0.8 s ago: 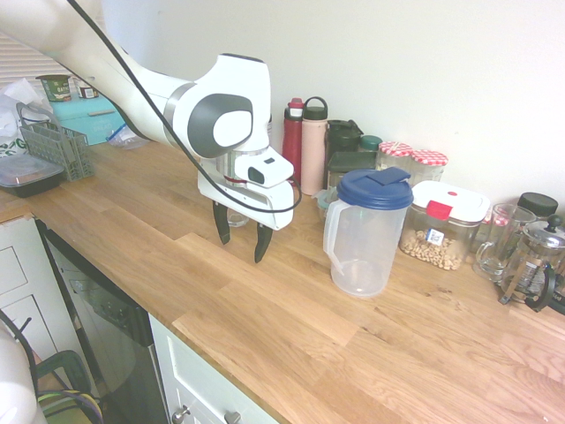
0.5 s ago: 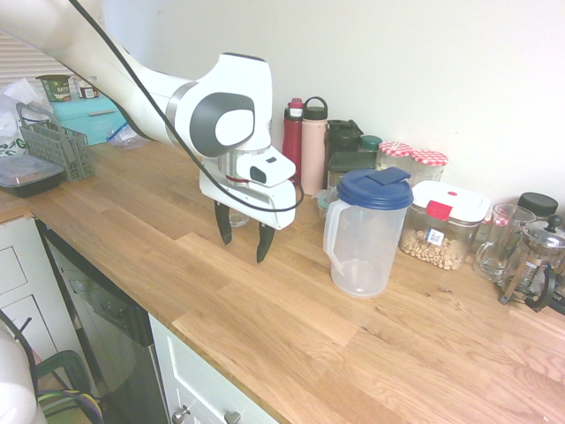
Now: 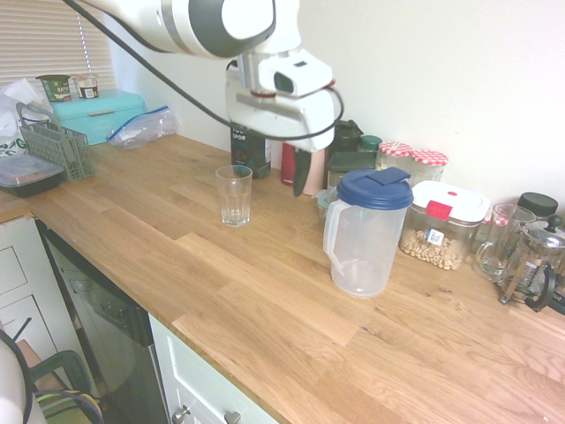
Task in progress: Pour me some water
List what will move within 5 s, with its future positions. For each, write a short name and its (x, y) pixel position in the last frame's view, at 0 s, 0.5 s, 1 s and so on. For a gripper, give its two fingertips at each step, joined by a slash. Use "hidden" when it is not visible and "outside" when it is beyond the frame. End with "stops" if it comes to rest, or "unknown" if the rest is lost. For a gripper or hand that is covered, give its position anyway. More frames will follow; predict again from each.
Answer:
clear pitcher with blue lid: (367, 231) (367, 231) (367, 231) (367, 231) (367, 231) (363, 229) (354, 203) (312, 174) (261, 153) (258, 166) (266, 176)
gripper: (302, 187)/(270, 171) (342, 192)/(310, 175) (356, 223)/(324, 203) (351, 230)/(324, 212) (343, 229)/(328, 219) (337, 225)/(334, 223) (338, 206)/(334, 204) (303, 153)/(299, 152) (259, 130)/(255, 130) (266, 136)/(263, 136) (275, 142)/(272, 143)

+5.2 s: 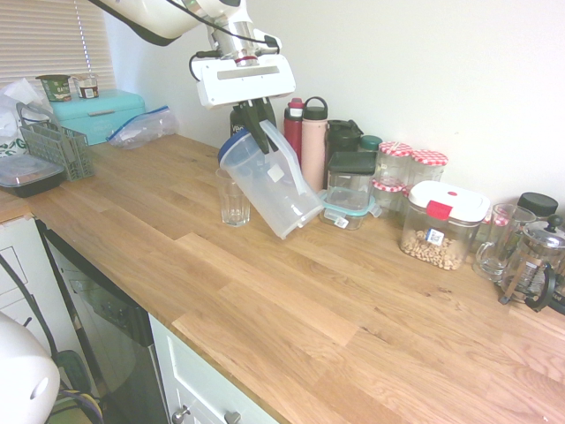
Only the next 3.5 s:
clear pitcher with blue lid: (269, 179) (268, 175) (264, 155) (284, 122) (324, 177) (377, 212) (402, 233) (402, 245)
gripper: (272, 144)/(270, 145) (270, 142)/(268, 143) (271, 111)/(268, 112) (294, 94)/(290, 94) (331, 164)/(327, 164) (374, 213)/(370, 212) (384, 237)/(380, 235) (387, 247)/(384, 245)

